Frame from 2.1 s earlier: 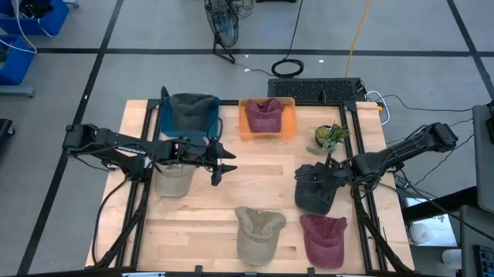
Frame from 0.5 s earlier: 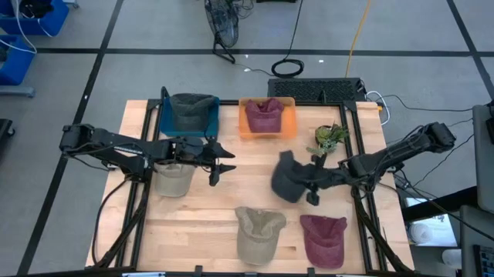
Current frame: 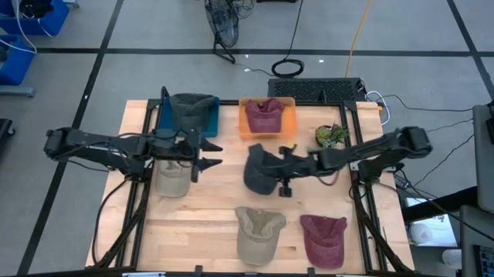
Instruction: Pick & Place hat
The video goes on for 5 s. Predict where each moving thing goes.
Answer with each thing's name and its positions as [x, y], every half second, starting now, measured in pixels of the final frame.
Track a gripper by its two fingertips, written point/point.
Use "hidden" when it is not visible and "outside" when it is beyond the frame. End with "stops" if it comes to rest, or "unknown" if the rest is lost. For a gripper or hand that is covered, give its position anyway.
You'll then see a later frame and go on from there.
dark gray cap: [263, 169] [240, 166] [240, 170] [239, 172] [240, 172] [240, 172] [240, 171] [240, 169] [239, 166] [240, 165] [223, 152]
robot's left gripper: [224, 149]/[224, 161] [217, 147]/[218, 158] [219, 151]/[220, 162] [227, 156]/[228, 166] [239, 166]/[240, 175] [240, 160]/[242, 170] [240, 165]/[241, 176] [240, 162]/[242, 172] [241, 166]/[242, 169] [242, 166]/[242, 167] [221, 152]/[221, 152]
robot's right gripper: [267, 173]/[267, 173] [244, 170]/[244, 169] [242, 171]/[241, 166] [253, 167]/[253, 156] [268, 168]/[269, 160] [273, 163]/[274, 155] stops

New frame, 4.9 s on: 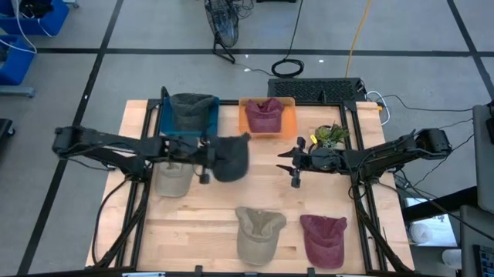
dark gray cap: [229, 158] [199, 127] [191, 119] [189, 116] stops
robot's left gripper: [229, 158]/[228, 159] [200, 129]/[200, 129] [192, 117]/[192, 117] [192, 115]/[192, 115] [193, 114]/[192, 115] [191, 103]/[191, 111] [188, 114]/[196, 121] [180, 113]/[189, 118] [175, 108]/[183, 115] [189, 97]/[198, 104] [197, 100]/[204, 108]
robot's right gripper: [275, 164]/[277, 156] [279, 160]/[280, 151] [280, 159]/[281, 151] [281, 161]/[282, 153] [282, 161]/[283, 153] [282, 156]/[284, 148] stops

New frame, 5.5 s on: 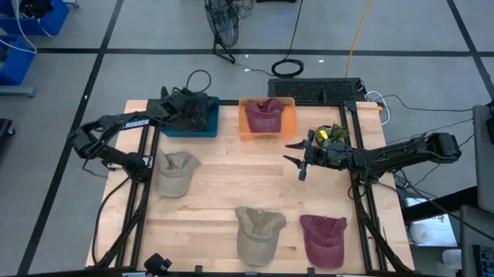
dark gray cap: [189, 112] [189, 115] [189, 118] [189, 127] [190, 126] [188, 119] [184, 115] stops
blue plastic bin: [190, 117] [190, 120] [189, 123] [186, 133] [186, 131] [186, 122] [184, 119] stops
robot's left gripper: [193, 104]/[200, 111] [200, 111]/[200, 111] [198, 117]/[198, 117] [192, 128]/[193, 129] [194, 130]/[195, 131] [189, 110]/[192, 114] [187, 109]/[191, 113] [187, 114]/[191, 118] [179, 123]/[184, 126] [181, 118]/[185, 122] [196, 131]/[199, 135]

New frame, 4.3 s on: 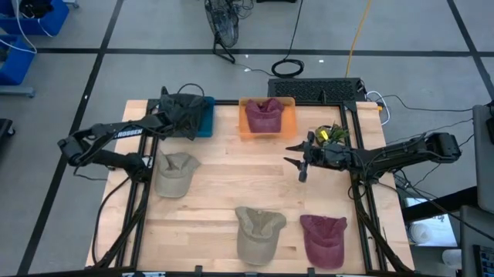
robot's left gripper: [182, 121]/[186, 124] [186, 122]/[191, 125] [205, 156]/[207, 161] [213, 161]/[214, 167] [233, 153]/[235, 159] [236, 154]/[238, 160] [238, 154]/[239, 160] [236, 159]/[238, 164] [236, 164]/[238, 170] stops
robot's right gripper: [283, 157]/[284, 149] [282, 159]/[284, 151] [282, 159]/[284, 152] [282, 163]/[282, 155] [283, 173]/[283, 166] [283, 174]/[283, 166] [291, 197]/[290, 188] [316, 237]/[314, 225] [328, 249]/[329, 237] [324, 247]/[323, 236] [323, 247]/[323, 238]

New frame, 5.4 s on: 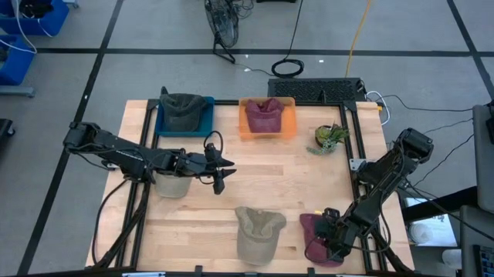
maroon cap: [323, 240] [321, 239] [320, 238] [306, 222] [284, 161] [268, 120] [265, 108] [264, 110] [264, 112] [265, 114] [266, 117]
robot's left gripper: [236, 164]/[238, 170] [237, 163]/[239, 169] [238, 163]/[239, 169] [240, 159]/[241, 165] [235, 147]/[236, 153] [227, 140]/[229, 147] [225, 135]/[227, 141] [221, 122]/[224, 128] stops
robot's right gripper: [323, 246]/[323, 240] [321, 244]/[320, 240] [320, 241]/[319, 240] [311, 229]/[311, 229] [283, 166]/[283, 166] [269, 119]/[269, 119] [262, 109]/[262, 109] [264, 115]/[264, 115] [264, 116]/[264, 115] [263, 116]/[263, 113] [266, 118]/[267, 112]

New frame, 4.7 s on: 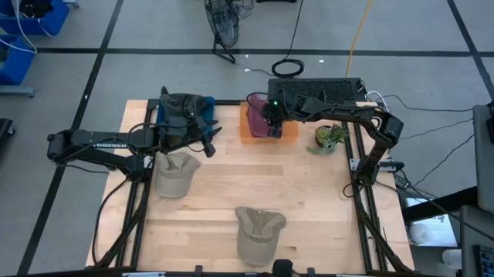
robot's right gripper: [265, 119]/[266, 114] [265, 115]/[266, 108] [266, 129]/[267, 123] [264, 130]/[265, 124] [268, 129]/[270, 124] [270, 134]/[272, 129] [272, 131]/[274, 126] [268, 122]/[271, 117] [273, 118]/[276, 113] [270, 132]/[272, 126] [268, 151]/[269, 144]

